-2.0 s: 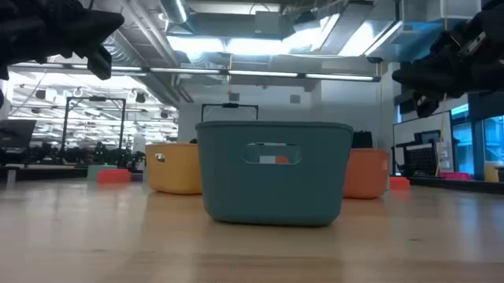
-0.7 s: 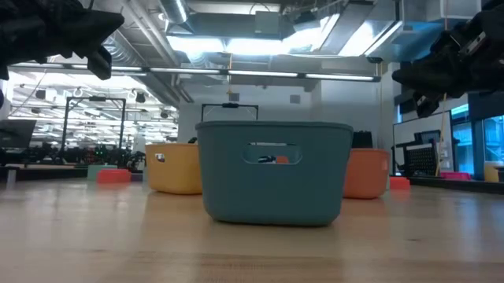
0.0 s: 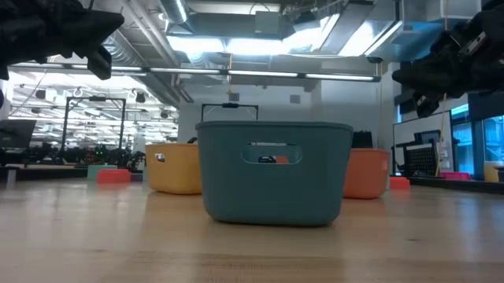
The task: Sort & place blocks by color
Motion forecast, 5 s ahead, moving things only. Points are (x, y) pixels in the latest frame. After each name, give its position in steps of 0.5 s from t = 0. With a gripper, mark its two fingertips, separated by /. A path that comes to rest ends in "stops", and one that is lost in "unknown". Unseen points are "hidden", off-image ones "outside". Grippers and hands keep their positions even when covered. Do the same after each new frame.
red block: (397, 183) (397, 183) (397, 183) (397, 183) (397, 183) (397, 183) (397, 183) (397, 183) (397, 183) (392, 162) (387, 140)
robot's right gripper: (392, 77)/(392, 78) (392, 77)/(392, 78) (392, 77)/(392, 78) (392, 77)/(392, 78) (391, 54)/(390, 55) outside (366, 65)/(378, 78) (400, 144)/(403, 144) (401, 176)/(394, 171) (400, 187)/(392, 182) (407, 183)/(403, 181)

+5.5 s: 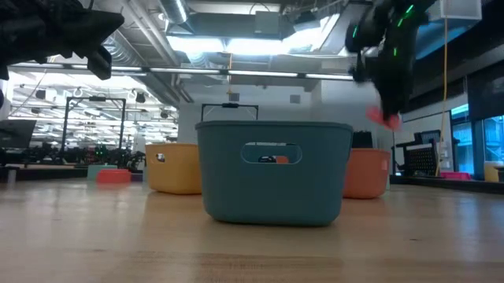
red block: (383, 119) (312, 31) (280, 8) (283, 2) (282, 2) (280, 5) (275, 6) (271, 10) (255, 14) (234, 12) (213, 10)
robot's left gripper: (124, 20)/(124, 20) (124, 20)/(124, 20) (131, 15)/(131, 15) (189, 6)/outside outside (279, 5)/outside (282, 6)/outside (283, 1)/outside (258, 9)/outside (228, 4)/outside (225, 4)/outside
robot's right gripper: (382, 117)/(386, 120) (298, 2)/(300, 17) (275, 1)/(277, 18) outside/(280, 9) outside/(280, 7) outside/(278, 10) outside/(271, 15) (272, 0)/(271, 16) (302, 20)/(303, 46) outside/(329, 36) outside/(322, 14)

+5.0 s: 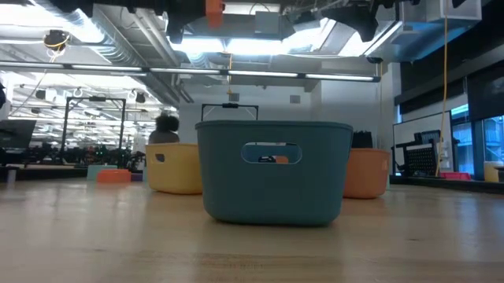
red block: (213, 10) (211, 55) (212, 108) hidden hidden hidden hidden hidden hidden hidden hidden
robot's left gripper: (225, 4)/outside (227, 40)/(229, 28) (234, 119)/(232, 116) (231, 158)/(222, 160) (231, 162)/(220, 167) (232, 132)/(221, 134) (224, 18)/(225, 5) outside outside stops
robot's right gripper: outside/(322, 14) outside/(322, 16) outside/(322, 18) outside/(322, 20) outside/(322, 21) outside/(322, 21) outside/(322, 22) outside/(322, 21) outside/(322, 21) (335, 61)/(356, 84) (361, 151)/(395, 153)

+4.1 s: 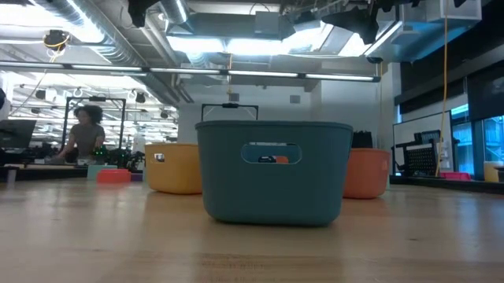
green block: (383, 182) (383, 182) (383, 182) (383, 182) (383, 182) (386, 177) (384, 136) (336, 45) (316, 8) (315, 27) (358, 141)
robot's right gripper: outside/(322, 21) (348, 89)/(373, 103) (361, 157)/(396, 158) (357, 176)/(393, 176) (363, 183)/(391, 183) (372, 184)/(386, 183) (385, 140)/(394, 142) (321, 19)/(321, 34) outside/(311, 1) (312, 12)/(312, 27) (358, 143)/(357, 145)

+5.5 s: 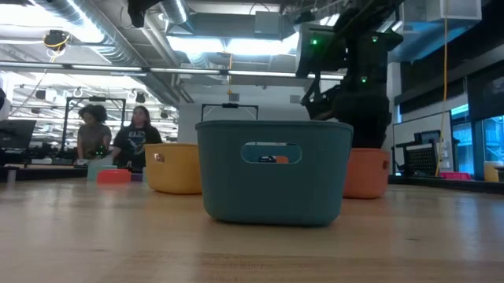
robot's left gripper: outside outside outside outside outside (183, 11)/outside (101, 140)/(118, 140) (107, 155)/(126, 154) (104, 164)/(127, 163) (102, 175)/(127, 176) (102, 180)/(122, 182)
robot's right gripper: (361, 177)/(363, 178) (359, 176)/(364, 176) (357, 121)/(357, 129) (333, 34)/(334, 69) outside/(320, 1) outside/(319, 2) outside/(319, 2) outside/(319, 2) outside/(319, 7) stops

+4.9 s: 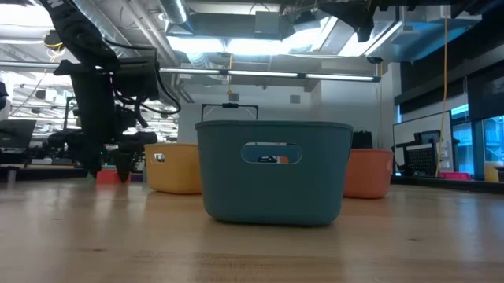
red block: (113, 176) (121, 158) (191, 14) hidden hidden hidden (195, 77) hidden hidden hidden hidden
robot's left gripper: (101, 180)/(123, 181) (121, 161)/(132, 160) (196, 22)/(199, 12) outside outside (215, 22)/(216, 13) (202, 122)/(190, 120) (204, 170)/(190, 171) (210, 171)/(193, 173) (210, 132)/(195, 132) (228, 13)/outside

